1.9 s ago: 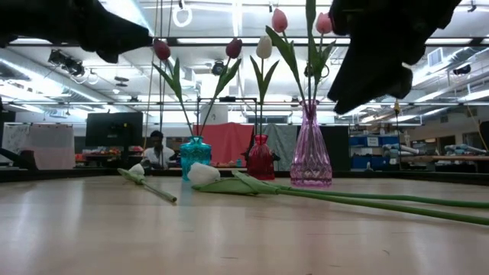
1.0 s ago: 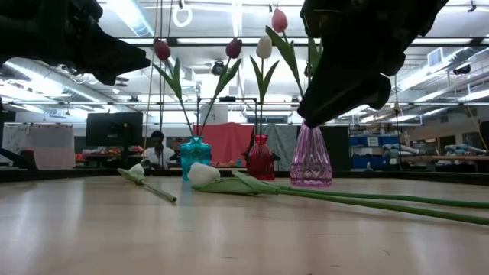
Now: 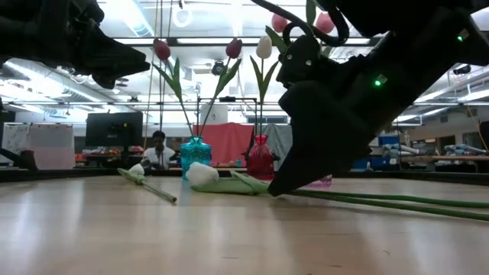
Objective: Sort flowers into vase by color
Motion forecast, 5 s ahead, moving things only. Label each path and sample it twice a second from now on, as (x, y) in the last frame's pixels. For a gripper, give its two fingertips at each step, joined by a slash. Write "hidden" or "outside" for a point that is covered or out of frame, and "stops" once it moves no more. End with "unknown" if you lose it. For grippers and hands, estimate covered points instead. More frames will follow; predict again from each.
white tulip: (312, 193) hidden hidden hidden hidden hidden (260, 17) (253, 34) (246, 51) hidden hidden
robot's left gripper: (149, 66)/(145, 58) (148, 64)/(142, 53) (158, 82)/(151, 70) (174, 50)/(165, 33) (225, 16)/outside outside outside (235, 16)/(235, 16) (245, 36)/(245, 35) (245, 45)/(243, 39) (231, 35)/(228, 27)
robot's right gripper: (272, 190)/(278, 188) (282, 147)/(282, 147) (291, 43)/(291, 44) outside outside outside outside outside (226, 6)/(231, 13) (232, 7)/(232, 8) outside

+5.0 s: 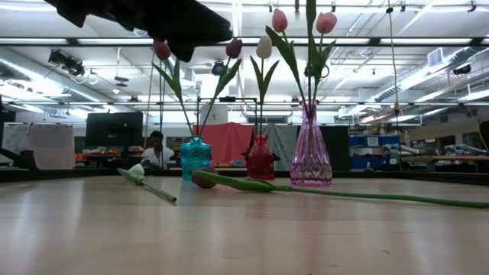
white tulip: hidden hidden (284, 8) (282, 18) (276, 37) (273, 59) (271, 74) (269, 88) (270, 97) (273, 101) (277, 105)
robot's left gripper: (231, 35)/(228, 27) (228, 49)/(226, 44) (198, 24)/(196, 22) (182, 14)/(180, 10) (172, 35)/(171, 34) (163, 34)/(162, 32) (164, 31)/(163, 28) (164, 30)/(163, 27) (164, 30)/(163, 27) (161, 43)/(160, 40) (162, 33)/(161, 29)
robot's right gripper: outside outside outside outside (269, 46)/(269, 46) (265, 65)/(266, 65) (270, 73)/(271, 74) (266, 82)/(266, 83) (271, 112)/(274, 115) (304, 99)/(307, 101) (315, 10)/(319, 16)

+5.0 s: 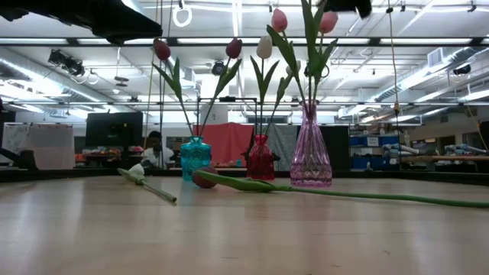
dark red tulip: (315, 191) (315, 191) (315, 191) (315, 191) (315, 191) (315, 191) (305, 176) (268, 78) (262, 17) (281, 15) (278, 15)
robot's left gripper: (162, 33)/(161, 29) (162, 33)/(161, 30) (162, 34)/(161, 30) (161, 32)/(160, 27) (161, 35)/(159, 31) (157, 46)/(156, 42) (159, 41)/(156, 35) (157, 49)/(151, 39) outside outside outside
robot's right gripper: (315, 10)/(319, 16) outside (310, 14)/(312, 33) (313, 185)/(320, 182) (291, 176)/(297, 173) (284, 190)/(290, 188) (288, 190)/(289, 190) (239, 54)/(240, 55) outside outside outside

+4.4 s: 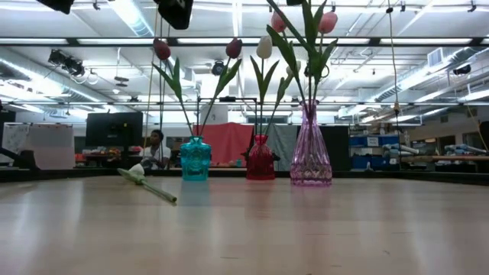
dark red tulip: (281, 15) (278, 15) (275, 14) (272, 14) (210, 26) (187, 42) (190, 61) (193, 82) (195, 95) stops
robot's left gripper: outside outside outside outside outside (183, 47)/(183, 47) (188, 64)/(188, 64) (196, 101)/(196, 101) (185, 105)/(189, 106) (169, 91)/(172, 91) (160, 77)/(161, 75)
robot's right gripper: outside outside outside outside outside (239, 44)/(244, 51) (242, 56)/(247, 63) (239, 50)/(244, 57) (238, 49)/(243, 56) (220, 56)/(227, 65) (169, 70)/(180, 74)

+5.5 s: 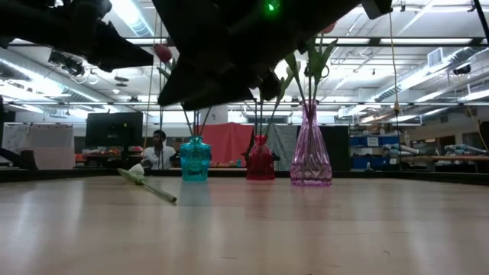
white tulip: (144, 183) (144, 183) (144, 183) (76, 186) (138, 167) (180, 117) (192, 82) (189, 45) (180, 23) (179, 22) (184, 33)
robot's left gripper: (153, 62)/(153, 59) (147, 84)/(146, 78) (148, 83)/(147, 77) (147, 84)/(146, 77) (148, 56)/(142, 45) (137, 38)/(124, 24) (139, 76)/(127, 62) (166, 60)/(162, 45) (169, 26)/(162, 7) (170, 28)/(164, 10) (171, 30)/(171, 29)
robot's right gripper: (163, 98)/(186, 104) (155, 130)/(176, 136) (144, 185)/(169, 179) (171, 211)/(173, 210) (209, 156)/(209, 156) (243, 94)/(243, 94) (249, 68)/(249, 68) (249, 35)/(249, 35) (229, 14)/(229, 14) (225, 16)/(226, 16) (202, 45)/(212, 47)

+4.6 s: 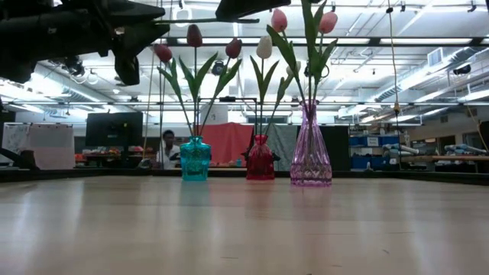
white tulip: (179, 22) (185, 36) (192, 50) (200, 59) (223, 33) hidden hidden hidden (262, 38) (259, 55) (254, 76)
robot's left gripper: (170, 27)/(165, 12) (177, 40)/(177, 38) (194, 39)/(193, 38) (202, 37)/(201, 36) (203, 38)/(200, 29) (188, 23)/(182, 12) (183, 27)/(176, 17) (168, 40)/(164, 34) (160, 47)/(156, 41) (146, 38)/(143, 32) (143, 36)/(141, 30)
robot's right gripper: (224, 18)/(224, 18) (195, 48)/(207, 51) (186, 49)/(199, 51) (188, 52)/(194, 53) (200, 47)/(201, 47) outside outside outside (257, 29)/(257, 29) (261, 54)/(261, 54) (258, 36)/(258, 36)

